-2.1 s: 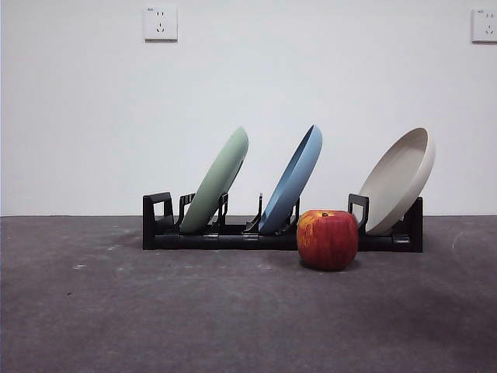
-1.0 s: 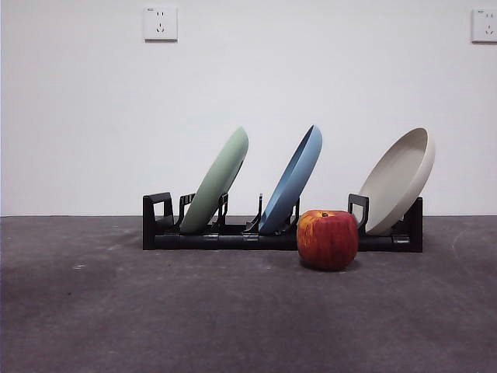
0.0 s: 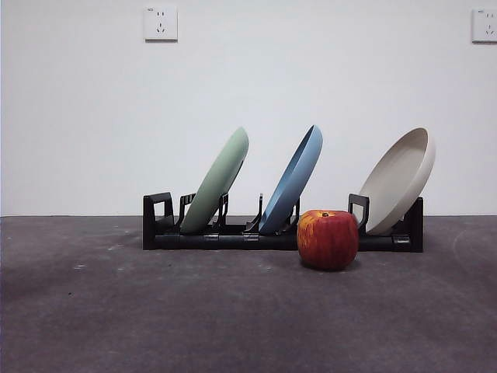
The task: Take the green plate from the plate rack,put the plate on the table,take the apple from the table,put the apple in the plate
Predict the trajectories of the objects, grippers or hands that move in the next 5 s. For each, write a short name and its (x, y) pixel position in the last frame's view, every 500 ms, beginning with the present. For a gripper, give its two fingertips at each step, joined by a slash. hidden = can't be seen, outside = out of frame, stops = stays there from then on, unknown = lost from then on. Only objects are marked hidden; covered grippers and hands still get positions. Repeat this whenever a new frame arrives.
green plate: (215, 180) (215, 180) (215, 180) (215, 180) (215, 160) (208, 87) (157, 81) (187, 230) (206, 280) (208, 290) (208, 290)
left gripper: outside outside (206, 112)/(250, 97) (220, 161)/(255, 157) (233, 136)/(239, 137) (221, 51)/(227, 53) (185, 55)/(190, 59) (202, 232)/(206, 251) (211, 258)/(224, 306) (211, 219)/(259, 263) outside

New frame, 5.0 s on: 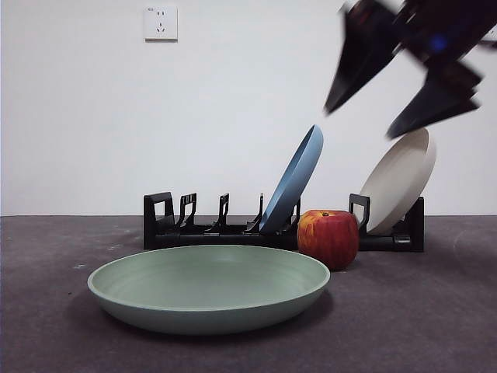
red apple: (328, 239) (328, 239) (326, 239) (297, 172) (224, 255) stops
right gripper: (326, 113)/(388, 137) (287, 226)/(353, 219) (296, 235)/(356, 230) (265, 163)/(327, 164) (185, 255)/(256, 239) (180, 218)/(258, 211) (279, 106)/(353, 130) (475, 54)/(495, 58) outside outside outside

